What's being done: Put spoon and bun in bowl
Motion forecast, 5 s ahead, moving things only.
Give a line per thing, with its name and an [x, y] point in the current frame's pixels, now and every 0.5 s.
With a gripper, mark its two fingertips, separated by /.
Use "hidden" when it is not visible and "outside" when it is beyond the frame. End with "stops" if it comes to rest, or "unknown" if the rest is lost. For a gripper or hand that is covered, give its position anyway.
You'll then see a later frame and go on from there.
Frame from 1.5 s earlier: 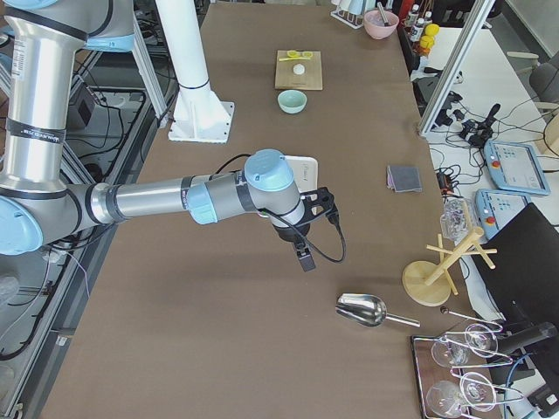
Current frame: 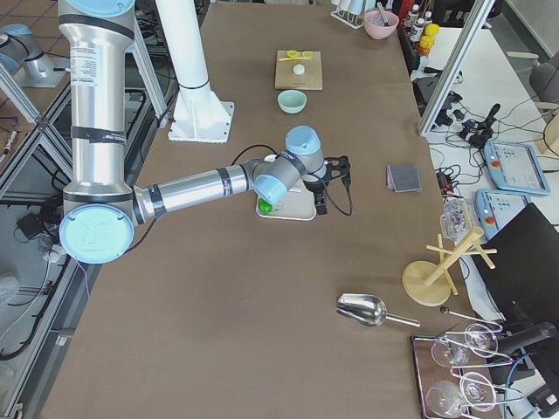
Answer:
white spoon: hidden hidden [276, 189] [276, 189] [277, 186] [279, 178] [286, 151] [293, 122] [297, 105] stops
robot's left gripper: [320, 1]/[312, 5] [319, 5]/[311, 9] [319, 5]/[311, 9] [319, 5]/[311, 9] [319, 5]/[311, 10] [319, 5]/[311, 10] [319, 6]/[311, 10] [319, 6]/[311, 10] [319, 7]/[311, 11] [319, 7]/[311, 11] [322, 16]/[314, 19]
robot's right gripper: [322, 188]/[324, 212] [311, 181]/[311, 201] [298, 182]/[297, 198] [291, 186]/[291, 197] [290, 189]/[290, 194] [293, 183]/[293, 186] [301, 147]/[300, 150] [301, 116]/[299, 118] [299, 104]/[297, 107] [299, 99]/[295, 103] [314, 87]/[304, 100]

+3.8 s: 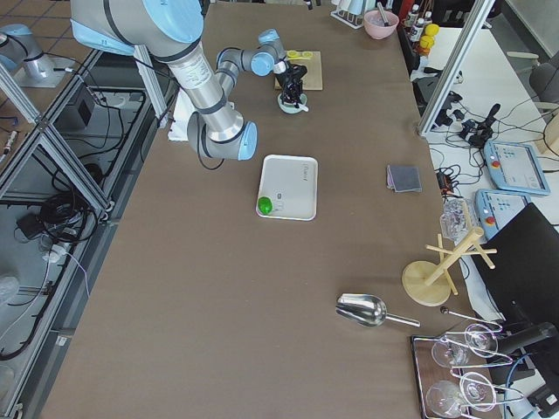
robot's left gripper: [319, 7]/[311, 11] [319, 7]/[311, 11] [321, 10]/[313, 14] [321, 29]/[313, 33] [311, 55]/[302, 61] [305, 65]/[296, 71] [302, 69]/[299, 71] [304, 71]/[302, 72] [293, 91]/[292, 92] [294, 90]/[286, 92] [295, 89]/[286, 90]
robot's right gripper: [300, 107]/[298, 109] [297, 103]/[295, 105] [307, 90]/[298, 100] [324, 94]/[316, 108] [339, 113]/[337, 129] [343, 132]/[345, 151] [343, 133]/[345, 153] stops

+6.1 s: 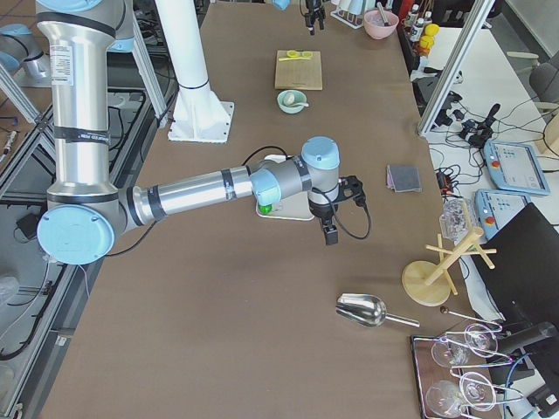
robot's left gripper: [322, 31]/[313, 36] outside/[317, 5] outside/[307, 6] outside/[306, 6] outside outside stops
robot's right gripper: [321, 219]/[330, 243] [300, 238]/[308, 265] [295, 240]/[302, 268] [295, 239]/[301, 267] [289, 247]/[292, 275] [287, 252]/[290, 280] [287, 252]/[290, 281] [287, 252]/[290, 280] stops

